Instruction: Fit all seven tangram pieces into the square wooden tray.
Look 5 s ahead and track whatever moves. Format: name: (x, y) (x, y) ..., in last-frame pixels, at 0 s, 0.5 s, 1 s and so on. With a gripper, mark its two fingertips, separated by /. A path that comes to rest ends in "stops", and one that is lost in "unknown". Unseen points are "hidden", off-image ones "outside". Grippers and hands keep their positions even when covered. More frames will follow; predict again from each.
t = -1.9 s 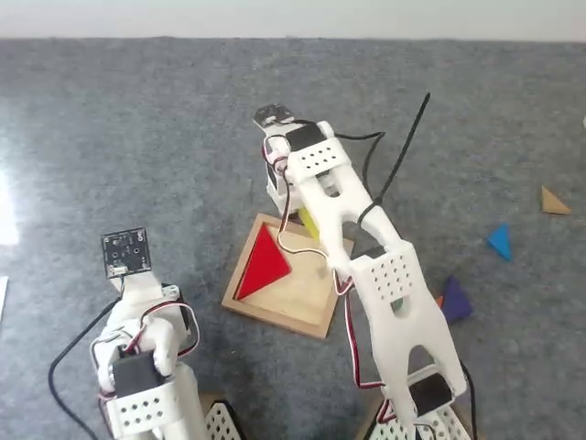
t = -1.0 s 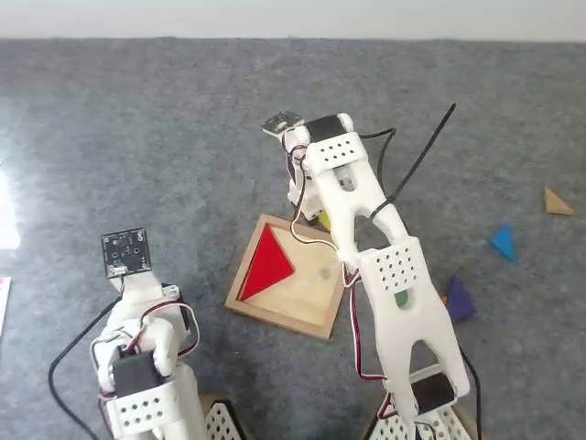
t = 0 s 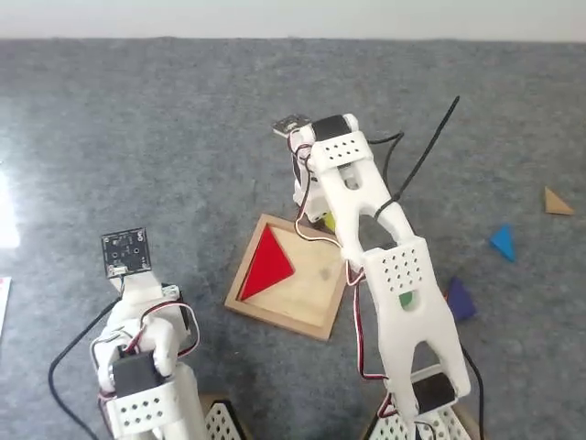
right gripper: (321, 225)/(347, 193) (323, 226)/(347, 192) (327, 227)/(348, 190) (330, 225)/(349, 186) (331, 224)/(346, 184) (331, 225)/(341, 183) (331, 217)/(336, 181) (334, 220)/(341, 181) (333, 220)/(339, 181) (332, 218)/(337, 181) (330, 215)/(334, 180)

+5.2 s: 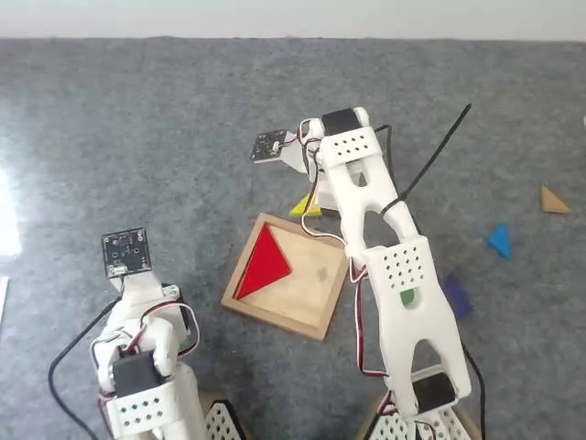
large yellow triangle: (326, 202) (321, 203) (317, 204) (314, 205) (314, 205) (314, 205) (312, 200) (307, 192) (304, 189) (306, 206) (308, 222)
right gripper: (330, 214)/(332, 180) (323, 216)/(325, 181) (316, 219)/(318, 183) (311, 221)/(313, 184) (312, 220)/(314, 184) (312, 219)/(314, 184) (310, 215)/(313, 180) (305, 207)/(310, 173) (302, 205)/(309, 170) (302, 223)/(312, 187) (302, 240)/(314, 203)

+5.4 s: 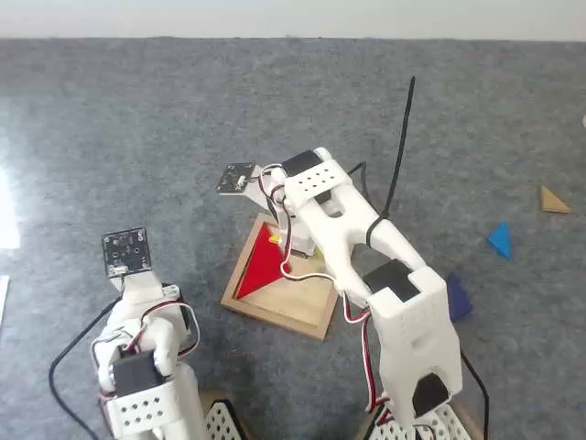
large yellow triangle: (309, 236) (310, 235) (310, 235) (310, 235) (310, 235) (310, 235) (311, 236) (309, 244) (302, 260) (304, 257) (307, 254)
right gripper: (302, 254)/(316, 216) (306, 236)/(320, 202) (310, 218)/(325, 188) (311, 206)/(327, 179) (302, 220)/(316, 189) (302, 232)/(313, 198) (302, 236)/(310, 203) (301, 239)/(307, 208) (300, 244)/(305, 215) (306, 253)/(308, 222) (311, 263)/(311, 230)

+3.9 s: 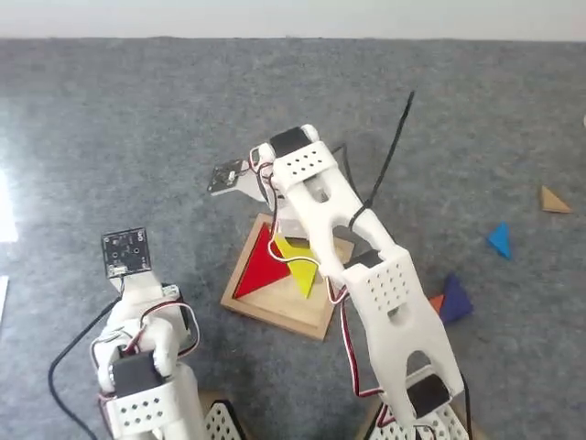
large yellow triangle: (301, 260) (304, 257) (306, 254) (309, 251) (304, 264) (299, 278) (299, 294) (299, 307) stops
square wooden tray: (289, 275) (291, 271) (293, 267) (295, 263) (287, 273) (280, 282) (280, 286) stops
large red triangle: (263, 265) (264, 260) (266, 256) (267, 251) (262, 258) (257, 264) (256, 269) stops
right gripper: (299, 242)/(304, 214) (305, 251)/(307, 221) (310, 261)/(311, 228) (315, 270)/(314, 236) (309, 285)/(308, 252) (302, 299)/(302, 268) (302, 315)/(300, 282) (297, 323)/(297, 292) (277, 309)/(293, 289) (285, 324)/(301, 302) (284, 321)/(300, 300)

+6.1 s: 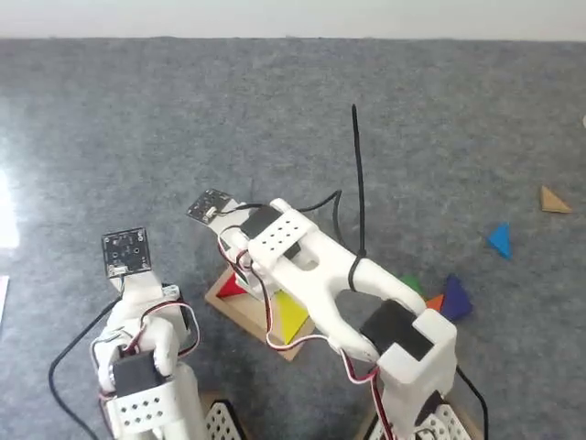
large yellow triangle: (299, 307) (298, 303) (298, 300) (298, 296) (295, 296) (290, 298) (288, 298) (287, 298) (287, 298) (288, 299) (293, 307)
right gripper: (272, 294)/(288, 277) (277, 297)/(294, 280) (282, 300)/(299, 283) (280, 294)/(299, 280) (277, 291)/(299, 281) (270, 295)/(293, 286) (263, 297)/(286, 292) (258, 298)/(282, 295) (258, 296)/(282, 294) (260, 295)/(283, 293) (268, 296)/(290, 291)

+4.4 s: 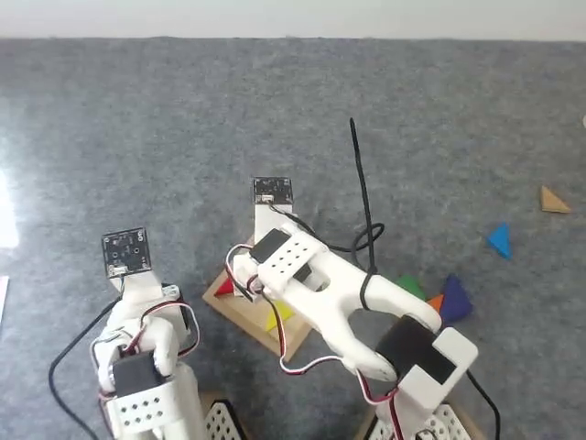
large yellow triangle: (287, 298) (292, 305) (297, 313) (301, 320) (301, 320) (301, 320) (301, 320) (305, 327) (307, 331) (305, 330) (300, 330)
square wooden tray: (277, 290) (281, 294) (284, 298) (287, 302) (287, 302) (287, 302) (287, 302) (289, 309) stops
large red triangle: (252, 272) (256, 276) (260, 280) (264, 284) (264, 284) (264, 284) (264, 284) (264, 291) (265, 296) stops
right gripper: (258, 294)/(282, 293) (266, 296)/(288, 291) (274, 298)/(295, 289) (282, 300)/(301, 287) (286, 302)/(303, 287) (268, 312)/(287, 297) (275, 312)/(292, 297) (283, 312)/(300, 296) (289, 312)/(305, 296) (288, 301)/(303, 286) (295, 305)/(310, 290)

